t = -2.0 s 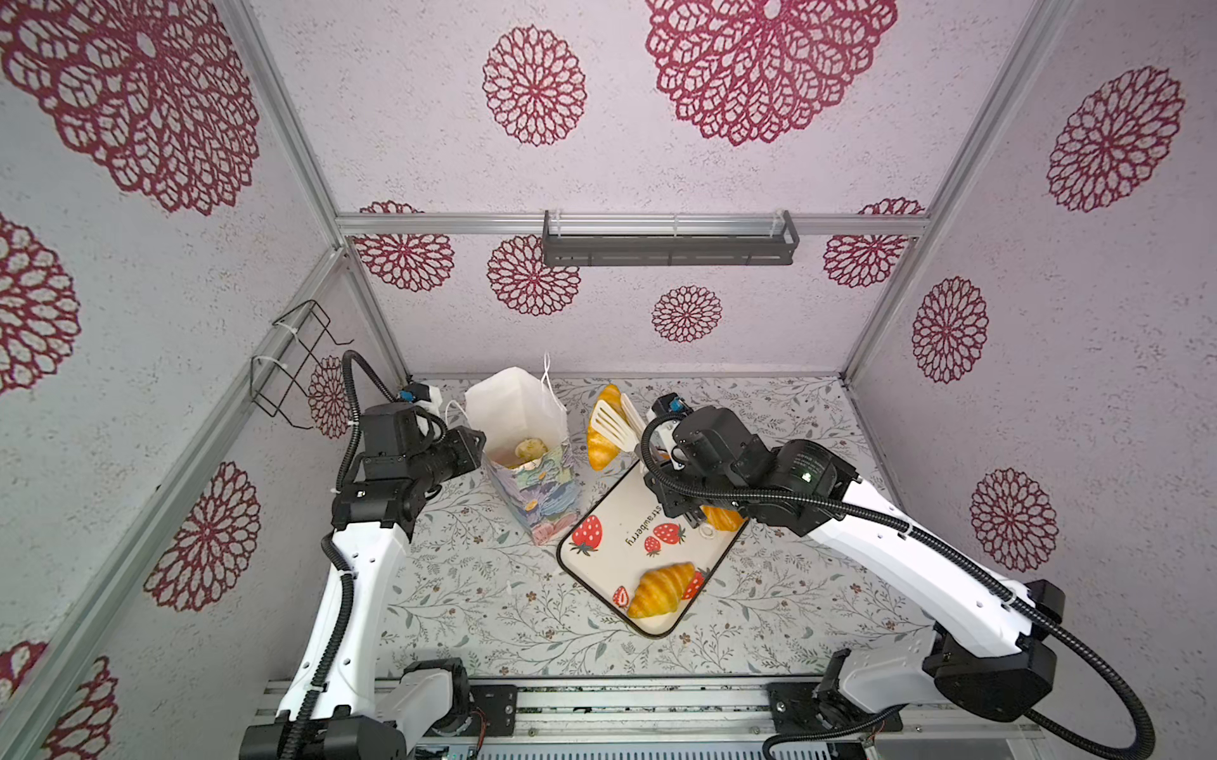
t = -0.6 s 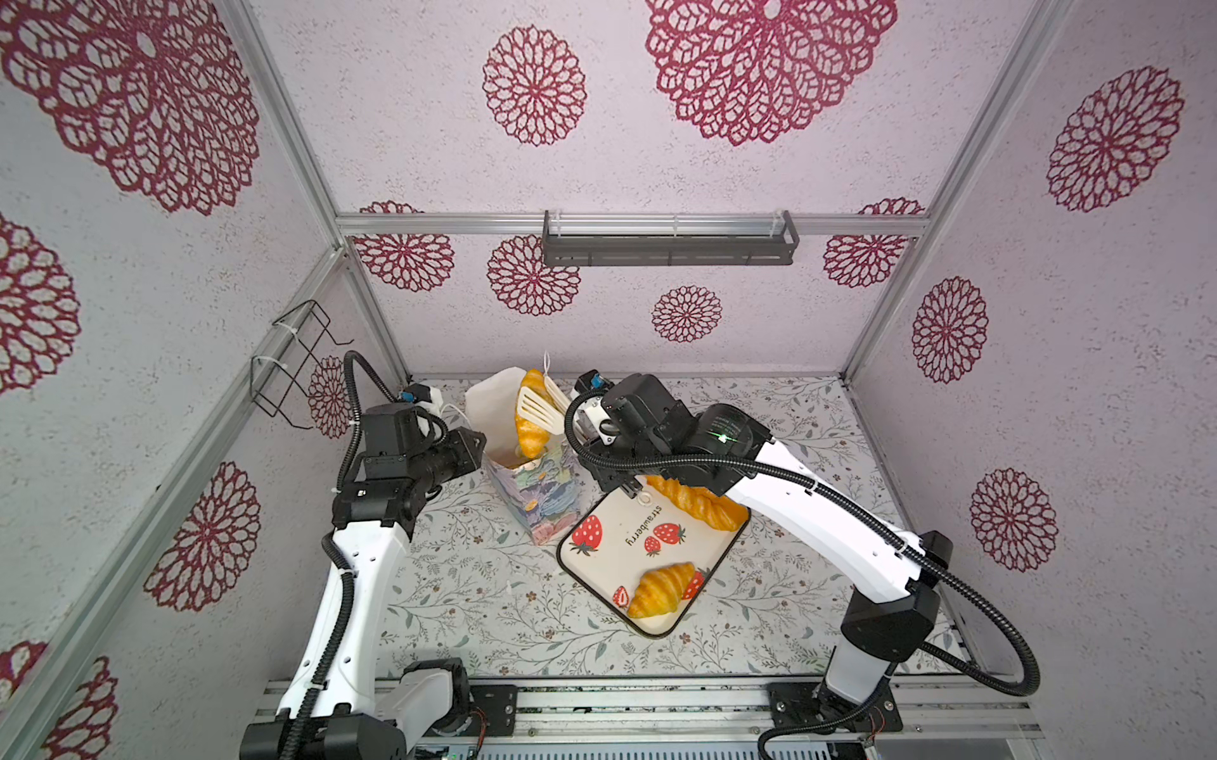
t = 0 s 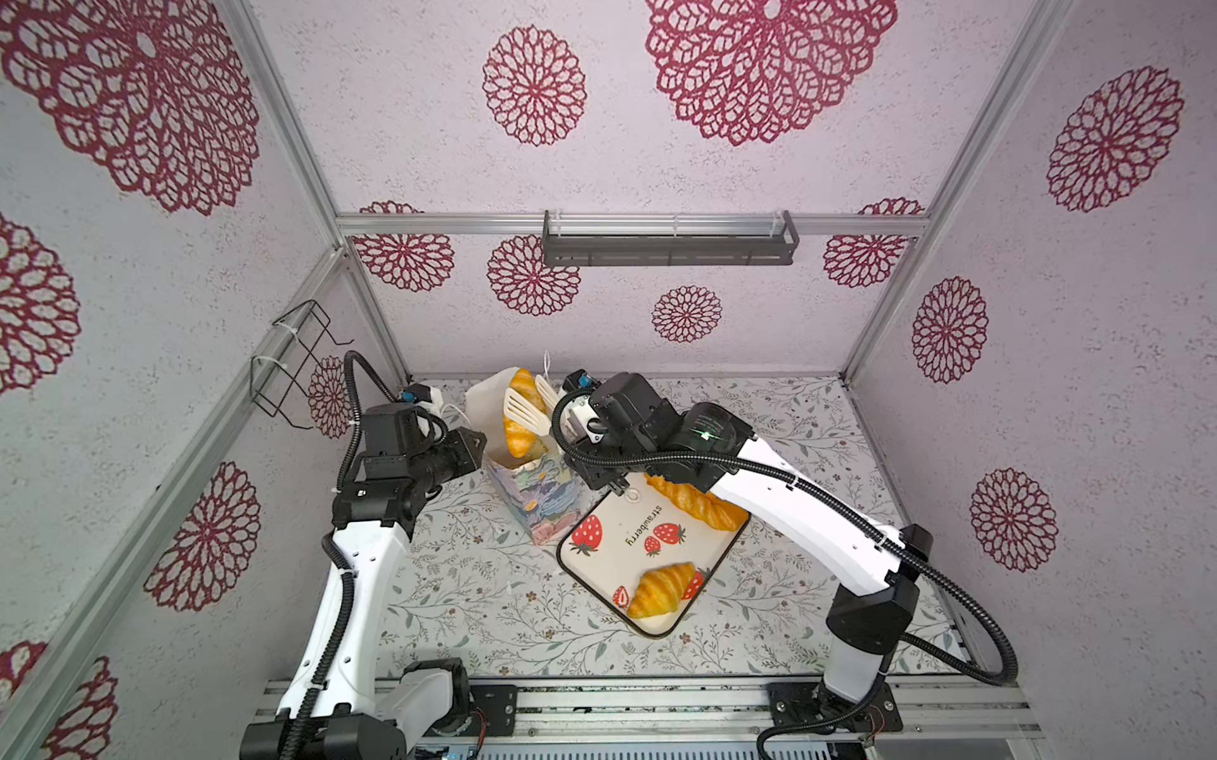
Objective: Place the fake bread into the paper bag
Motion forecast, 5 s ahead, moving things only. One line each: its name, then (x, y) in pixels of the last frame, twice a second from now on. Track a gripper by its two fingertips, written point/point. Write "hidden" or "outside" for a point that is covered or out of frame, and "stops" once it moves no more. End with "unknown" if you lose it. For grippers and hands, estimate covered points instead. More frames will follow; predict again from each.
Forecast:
ridged golden bread roll: (521, 414) (518, 417) (508, 421) (511, 456) (515, 453) stops
white slotted tongs: (561, 435) (554, 438) (546, 444) (546, 438) (546, 437) (586, 454) (629, 473) (662, 504) (676, 537) (685, 568) (688, 590)
robot's right gripper: (567, 459)/(585, 449) (559, 463)/(582, 449) (549, 468)/(573, 454) (547, 461)/(570, 446) (548, 459)/(572, 445) (572, 457)/(597, 443) (622, 483)/(649, 469) (660, 525)/(688, 514) (674, 557)/(703, 549) (681, 599)/(710, 595) (687, 611)/(717, 608)

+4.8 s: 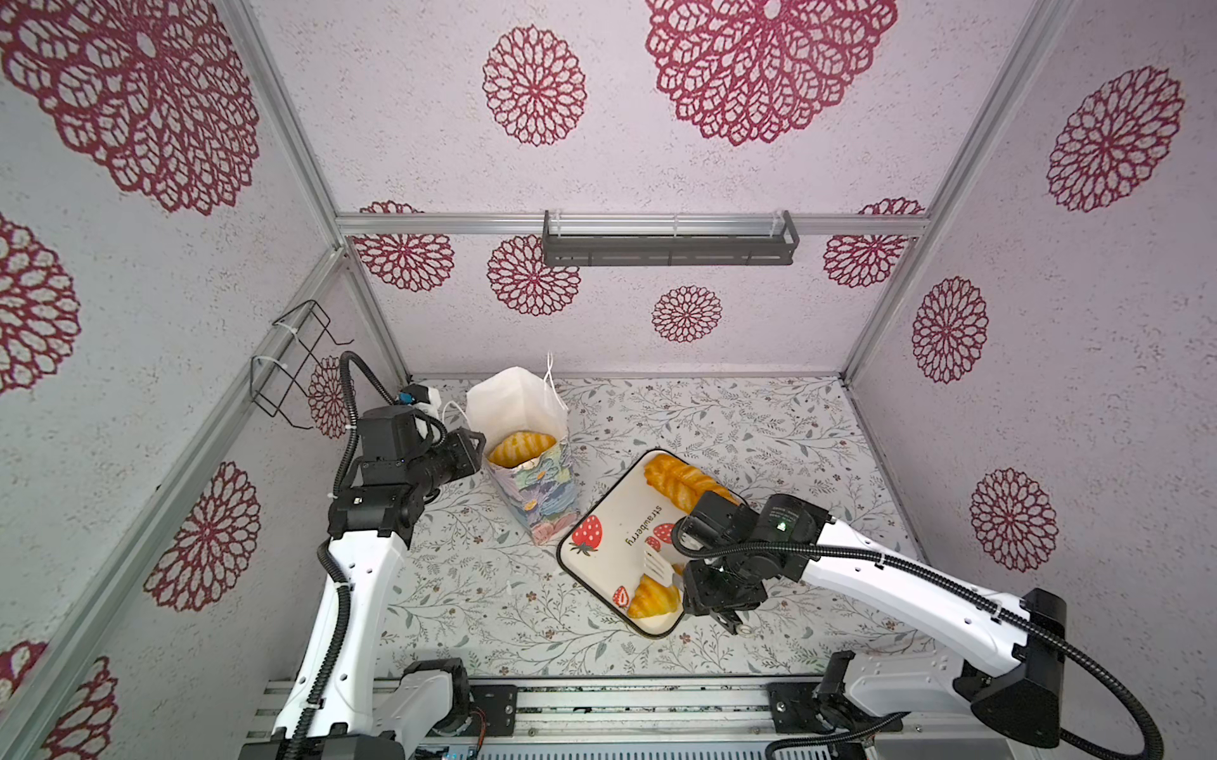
golden croissant: (662, 593) (660, 593) (659, 591) (653, 586) (650, 580) (648, 578) (645, 579) (641, 574) (634, 544) (624, 506) (608, 466)
white slotted tongs: (688, 585) (689, 599) (691, 601) (680, 579) (680, 577) (676, 581) (673, 587) (675, 584) (671, 557) (665, 522) (652, 484)
robot's right gripper: (686, 609)/(715, 606) (686, 621)/(717, 620) (686, 622)/(717, 626) (673, 600)/(702, 604) (679, 591)/(709, 590) (669, 604)/(698, 600) (667, 611)/(692, 607) (672, 606)/(685, 604) (665, 570)/(676, 568) (660, 538)/(671, 536) (647, 505)/(658, 502)

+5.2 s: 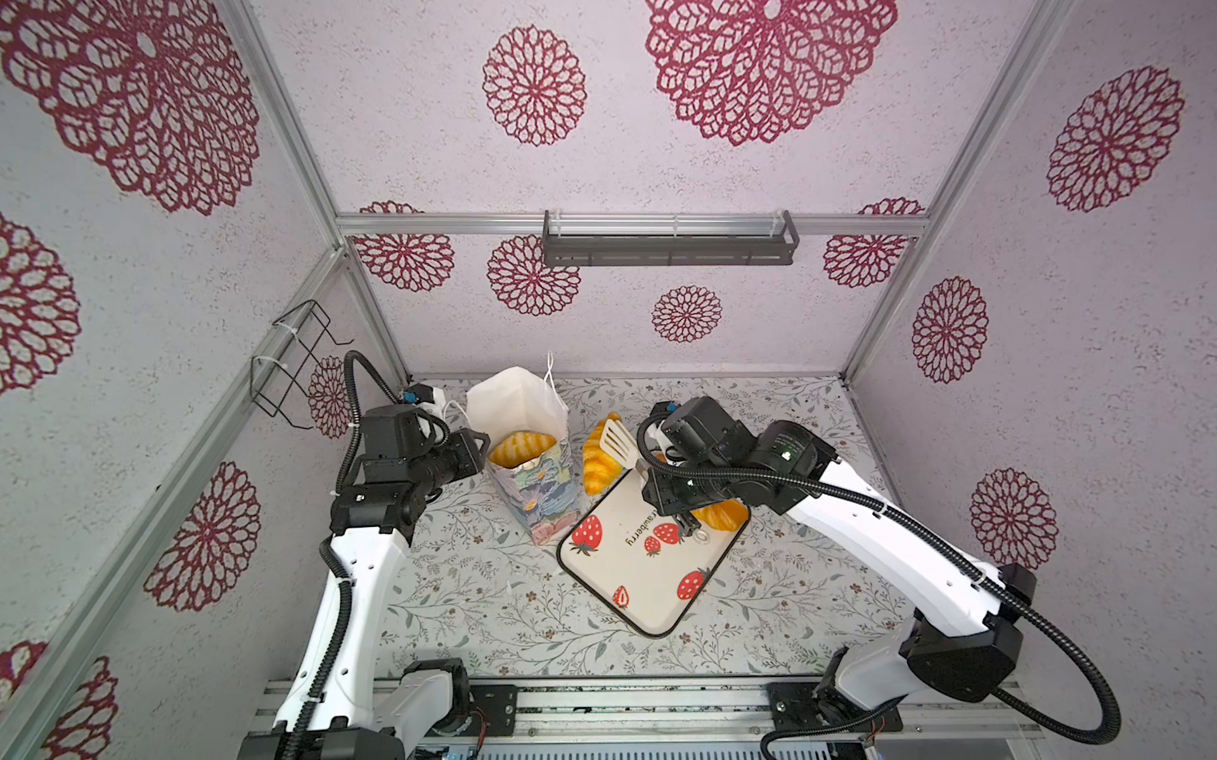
golden croissant: (603, 454) (584, 416) (548, 405) (524, 413) (519, 415) (519, 418) (517, 427) (517, 448) stops
white slotted tongs: (646, 473) (635, 441) (604, 427) (579, 431) (574, 428) (571, 431) (565, 435) (565, 435) (616, 413) (676, 437) (698, 471)
robot's right gripper: (645, 495)/(656, 493) (632, 462)/(642, 459) (599, 449)/(609, 445) (579, 453)/(590, 449) (576, 447)/(586, 443) (570, 450)/(580, 447) (562, 457)/(580, 450) (560, 455)/(582, 447) (599, 431)/(622, 422) (670, 455)/(694, 447) (694, 501)/(717, 491)

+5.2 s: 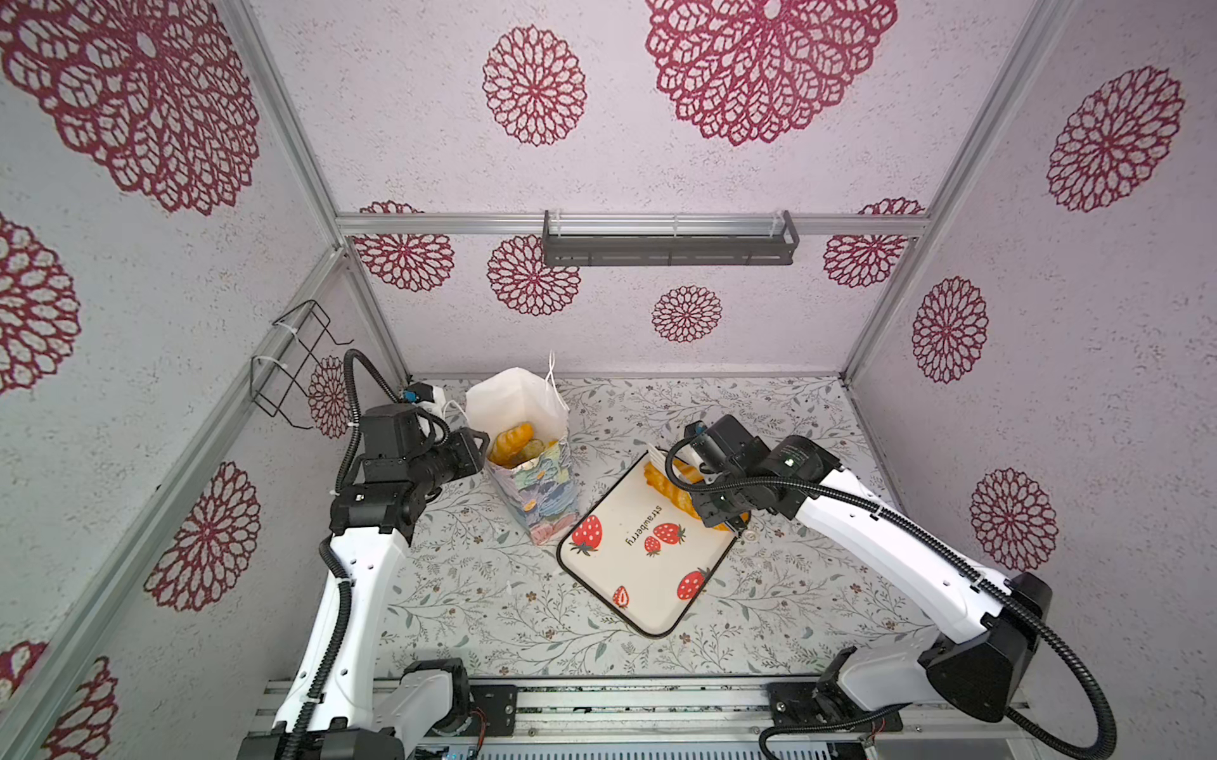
long twisted bread loaf: (694, 492) (694, 492) (696, 494) (696, 495) (693, 491) (686, 481) (679, 471) (653, 429) (622, 389) (562, 366) (518, 358)
white slotted tongs: (702, 484) (697, 495) (693, 501) (691, 505) (691, 505) (691, 499) (692, 494) (679, 460) (660, 429) (610, 410) (568, 397)
robot's right gripper: (696, 506)/(719, 495) (694, 515)/(716, 504) (696, 524)/(717, 512) (697, 531)/(718, 518) (697, 530)/(714, 518) (697, 525)/(708, 517) (696, 508)/(707, 502) (687, 474)/(700, 469) (660, 455)/(673, 449) (603, 435)/(616, 427) (558, 424)/(572, 415)

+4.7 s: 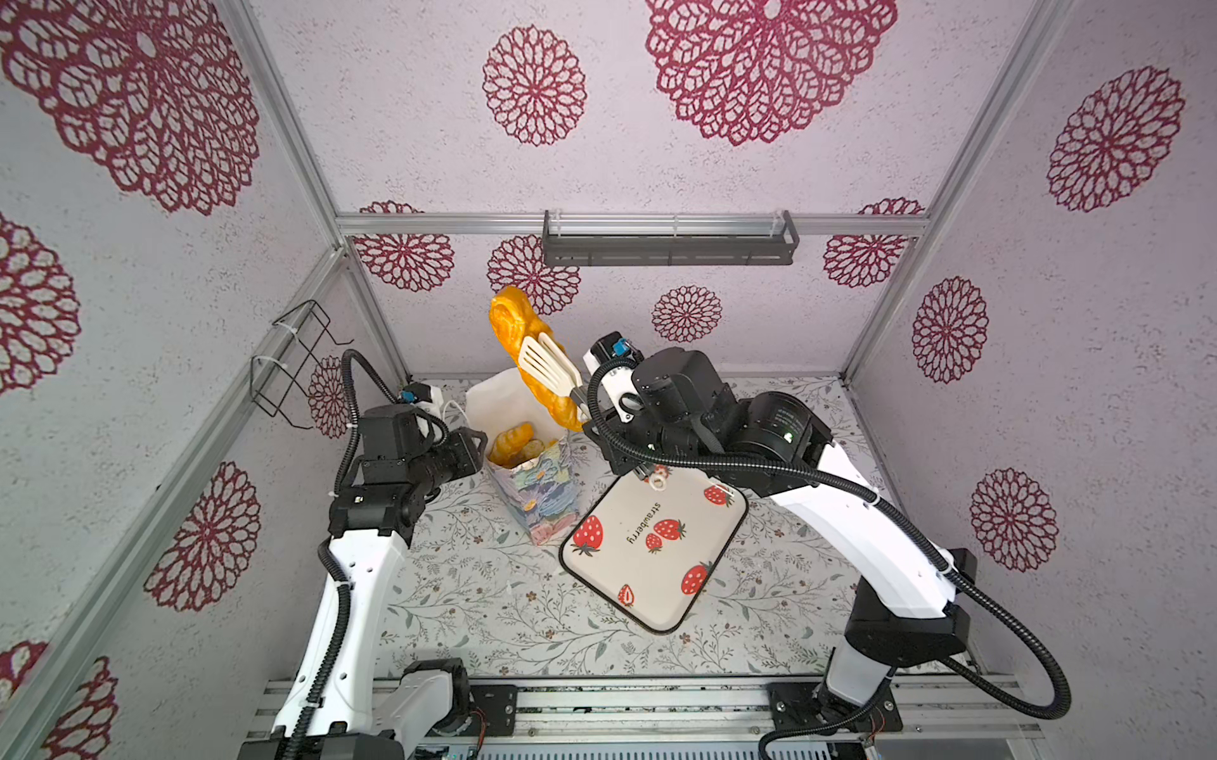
long twisted bread loaf: (538, 359) (504, 357) (494, 369) (506, 403) (508, 422) stops
white slotted tongs: (588, 403) (555, 393) (544, 395) (550, 427) (559, 416) (583, 418) (644, 418) (699, 416) (732, 428) (759, 442) (771, 451)
robot's left gripper: (470, 442)/(486, 437) (470, 442)/(486, 437) (470, 442)/(486, 437) (470, 442)/(486, 437) (470, 442)/(486, 437) (469, 442)/(486, 437) (459, 445)/(496, 434) (444, 443)/(493, 429) (425, 460)/(478, 447) (416, 502)/(471, 488) (410, 522)/(461, 495)
robot's right gripper: (585, 429)/(599, 421) (554, 419)/(567, 412) (541, 419)/(553, 414) (548, 449)/(561, 443) (550, 439)/(572, 430) (571, 442)/(592, 433) (634, 437)/(655, 430) (685, 437)/(706, 434) (719, 449)/(739, 448) (746, 462)/(766, 465) (757, 465)/(778, 469)

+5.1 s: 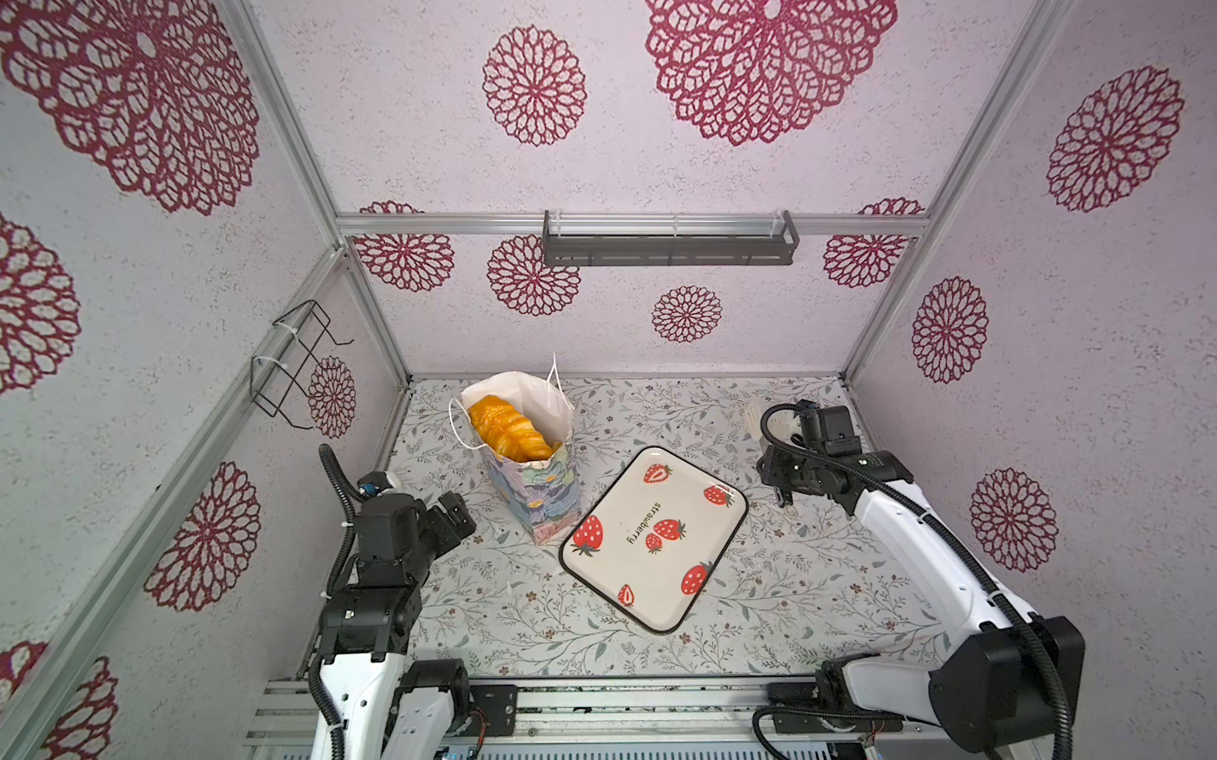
robot's left gripper: (411, 529)/(460, 498) (415, 545)/(454, 507) (413, 541)/(452, 503) (413, 540)/(452, 503) (413, 541)/(452, 503) (415, 541)/(455, 504) (415, 538)/(455, 501) (412, 532)/(454, 497) (408, 506)/(454, 479) (416, 488)/(467, 473) (425, 485)/(473, 475)
robot's right gripper: (759, 465)/(780, 470) (768, 463)/(789, 470) (773, 467)/(793, 473) (769, 470)/(789, 475) (764, 473)/(784, 477) (760, 474)/(787, 480) (755, 473)/(792, 481) (760, 454)/(801, 465) (767, 455)/(812, 467) (768, 460)/(817, 464) (773, 473)/(822, 474)

